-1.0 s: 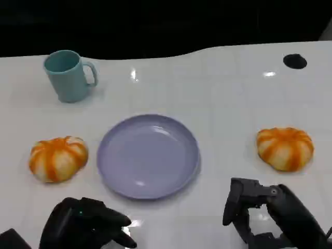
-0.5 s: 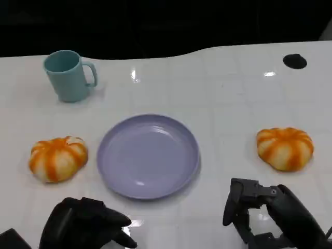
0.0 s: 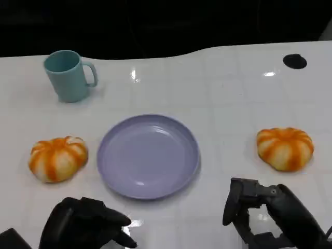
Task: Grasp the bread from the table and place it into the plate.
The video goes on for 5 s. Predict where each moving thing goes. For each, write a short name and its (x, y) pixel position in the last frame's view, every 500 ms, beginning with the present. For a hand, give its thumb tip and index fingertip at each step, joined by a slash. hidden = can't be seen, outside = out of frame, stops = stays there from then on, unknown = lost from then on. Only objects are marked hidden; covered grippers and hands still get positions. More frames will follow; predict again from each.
orange striped bread roll: (285, 149) (285, 149) (285, 149) (285, 149) (285, 149) (285, 149) (286, 145) (283, 147) (268, 134) (227, 132) (191, 136)
right robot hand: (233, 218)/(226, 224) (237, 203)/(223, 193) (242, 188)/(221, 162) (265, 174)/(241, 135) (275, 170)/(253, 127) (280, 173)/(261, 137) (279, 170)/(265, 132) (273, 168)/(261, 138) (258, 156)/(249, 129) (219, 158)/(211, 130) (187, 162)/(174, 133)

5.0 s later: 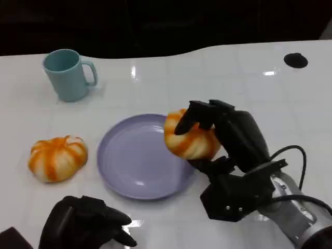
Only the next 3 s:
orange striped bread roll: (192, 135) (165, 152) (150, 165) (144, 171) stops
right robot hand: (188, 161)/(176, 133) (162, 175)/(144, 140) (160, 181)/(140, 131) (173, 188)/(155, 127) (199, 180)/(185, 136) (228, 196)/(221, 192) (239, 208)/(230, 210)

